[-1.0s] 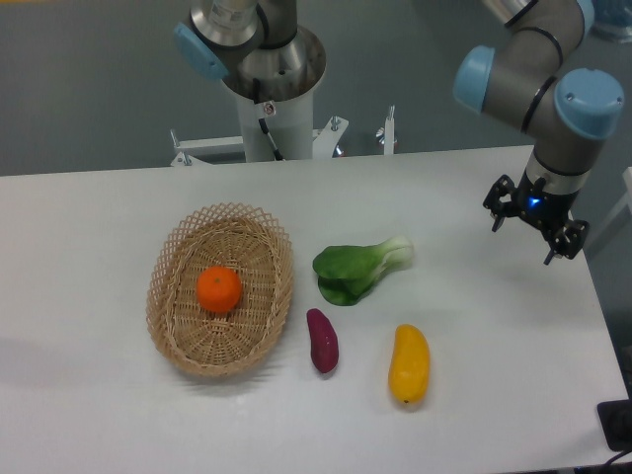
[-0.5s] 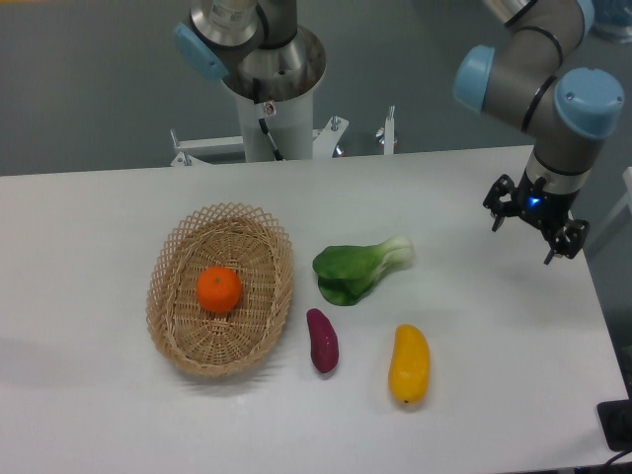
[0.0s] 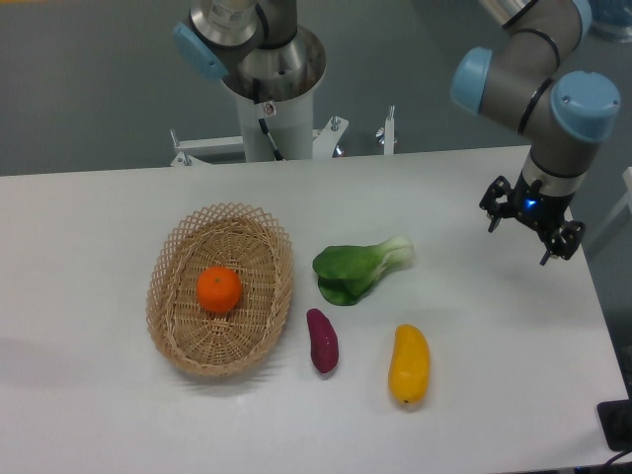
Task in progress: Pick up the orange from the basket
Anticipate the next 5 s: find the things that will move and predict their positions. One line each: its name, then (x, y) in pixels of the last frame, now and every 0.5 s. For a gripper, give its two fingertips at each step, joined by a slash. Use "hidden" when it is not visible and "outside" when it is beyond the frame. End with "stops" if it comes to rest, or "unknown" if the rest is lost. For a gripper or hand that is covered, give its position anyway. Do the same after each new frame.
gripper: (541, 260)/(493, 230) (526, 260)/(480, 230) (474, 290)/(423, 265) (413, 298)/(365, 270) (336, 301)/(293, 268) (283, 304)/(244, 268) (257, 301)/(219, 266) (253, 303)/(215, 269) (237, 302)/(200, 268) (235, 310)/(199, 278) (227, 303)/(208, 287)

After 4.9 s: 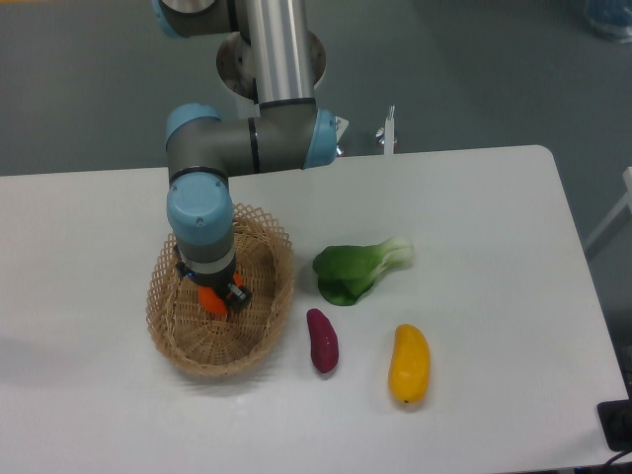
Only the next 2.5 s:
orange: (220, 291) (240, 289) (348, 288) (465, 260) (516, 242) (523, 246)
gripper: (228, 304)/(208, 287) (247, 299)/(227, 283) (354, 299)/(328, 288) (475, 267)/(447, 258) (528, 248)/(501, 238) (534, 255)/(507, 243)

